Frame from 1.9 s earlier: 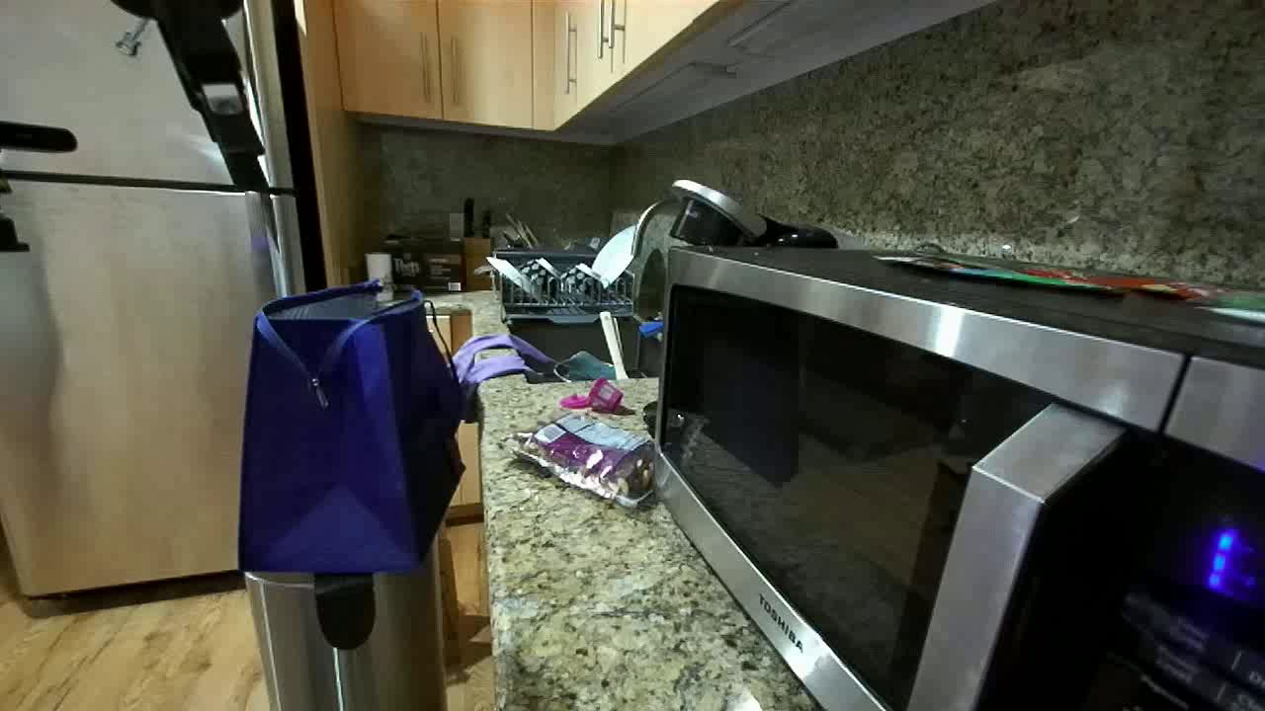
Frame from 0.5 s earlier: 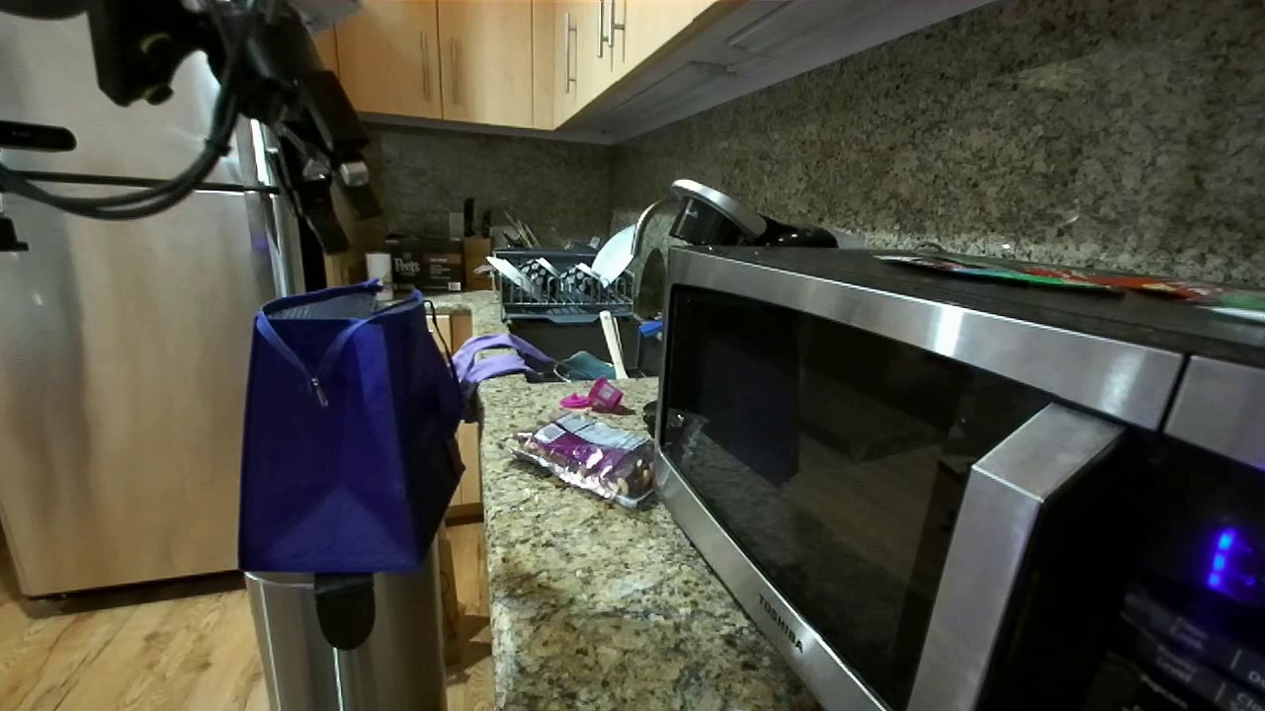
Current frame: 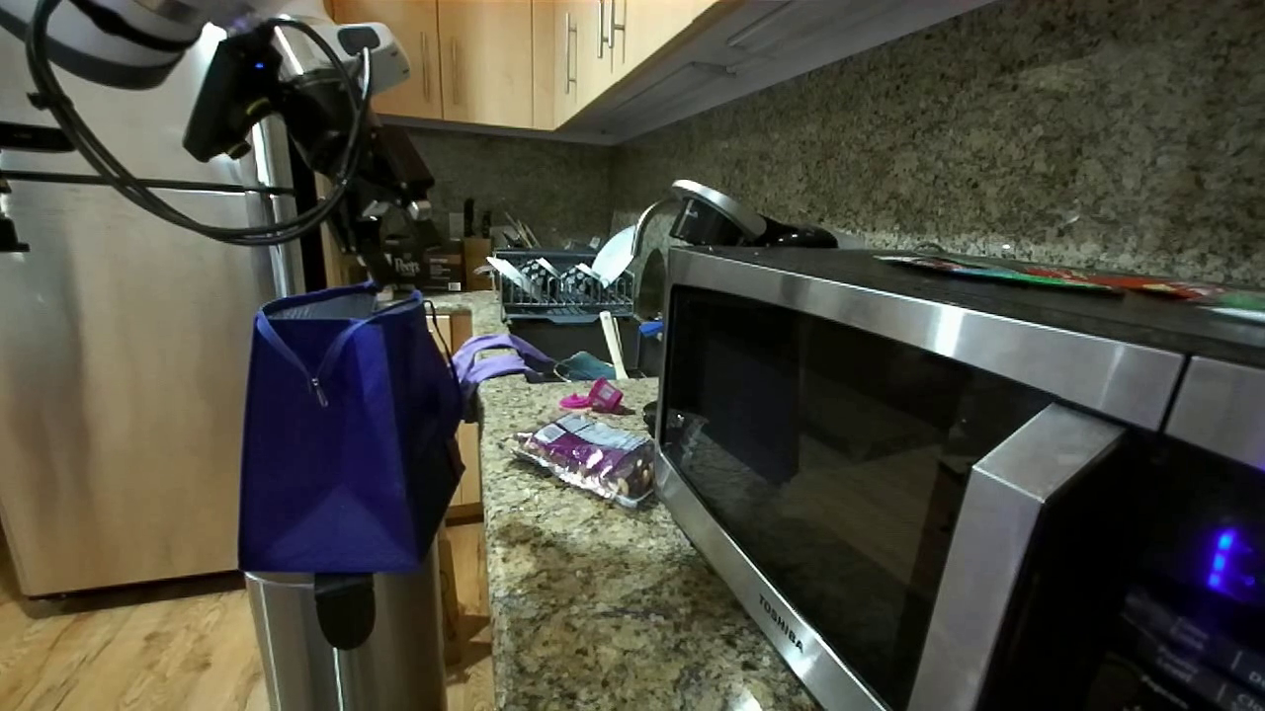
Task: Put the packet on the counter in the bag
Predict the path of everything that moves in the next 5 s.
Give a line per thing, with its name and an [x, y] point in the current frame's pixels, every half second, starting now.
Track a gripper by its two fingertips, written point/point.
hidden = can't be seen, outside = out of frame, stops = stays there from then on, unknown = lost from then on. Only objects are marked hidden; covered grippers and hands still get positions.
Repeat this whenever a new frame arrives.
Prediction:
gripper: [433, 248]/[394, 283] [459, 232]/[421, 289] [522, 298]/[472, 352] [578, 320]/[517, 365] [573, 369]/[496, 400] [550, 401]/[478, 419] [565, 406]/[501, 423] [581, 406]/[520, 424] [568, 441]/[508, 457] [590, 447]/[543, 469] [582, 458]/[556, 469]

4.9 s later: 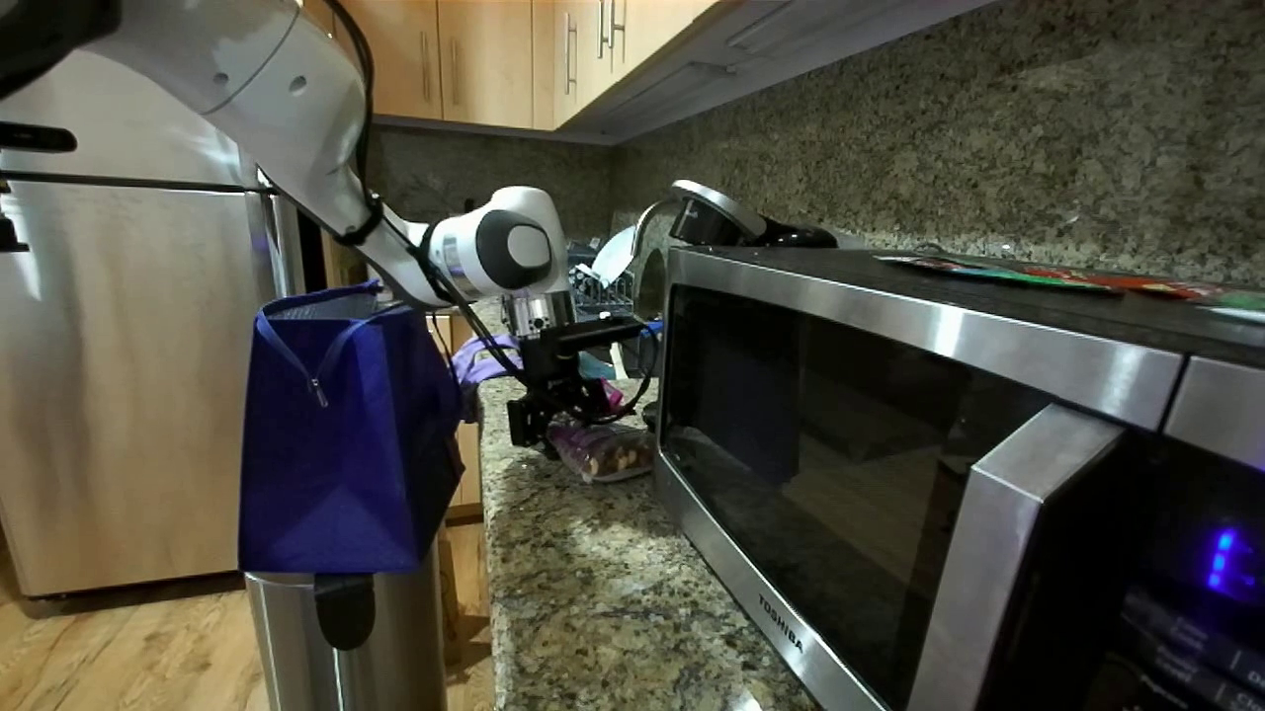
purple and clear snack packet: [599, 448] [593, 429] [587, 409] [582, 409] [570, 397] [535, 310] [487, 230] [458, 255] [434, 272] [370, 222] [379, 236]
gripper: [585, 457]/[556, 469] [572, 455]/[567, 457] [572, 400]/[568, 403] [575, 374]/[570, 377] [562, 378]/[558, 381] [533, 286]/[529, 289] [495, 189]/[492, 193] [436, 224]/[432, 228] [478, 274]/[473, 277] [371, 202]/[367, 205] [386, 217]/[383, 220]

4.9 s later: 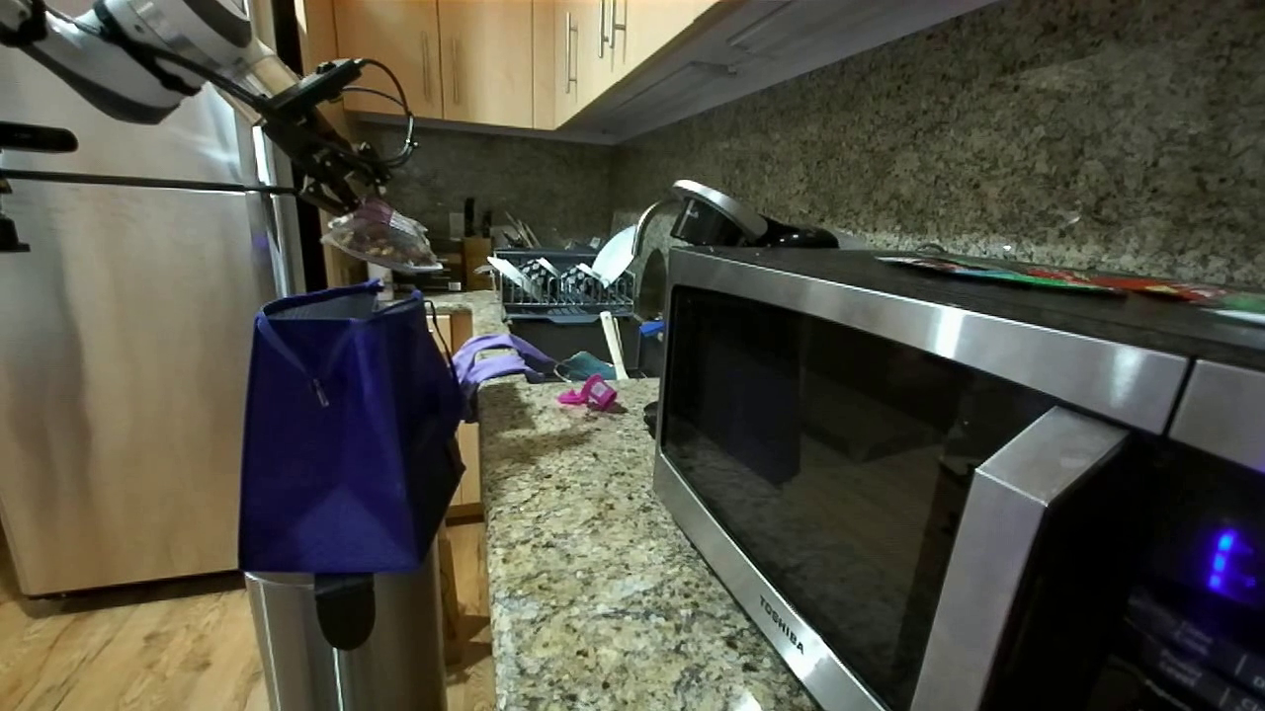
purple and clear snack packet: [379, 235] [374, 239] [366, 242] [352, 252] [356, 292] [353, 302] [333, 296] [338, 310] [339, 327] [319, 367] [299, 407]
gripper: [387, 218]/[383, 221] [385, 217]/[382, 220] [374, 223]/[371, 226] [360, 220]/[357, 223] [368, 277]/[364, 279] [368, 293]/[364, 295] [341, 275]/[337, 277] [336, 278]/[330, 280] [343, 314]/[318, 320] [353, 316]/[300, 328] [362, 307]/[305, 321]

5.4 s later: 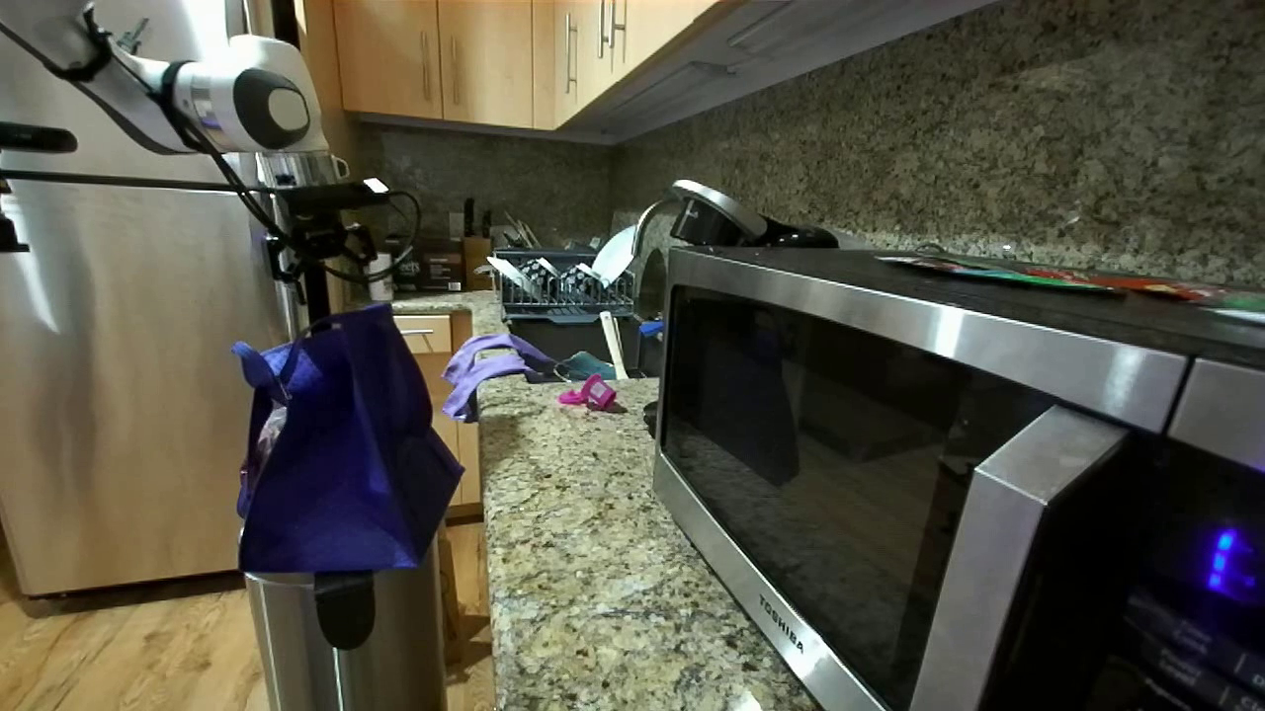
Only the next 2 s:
gripper: [362, 290]/[306, 304] [354, 243]/[299, 261] [353, 171]/[300, 196] [365, 125]/[308, 156] [367, 120]/[308, 152]

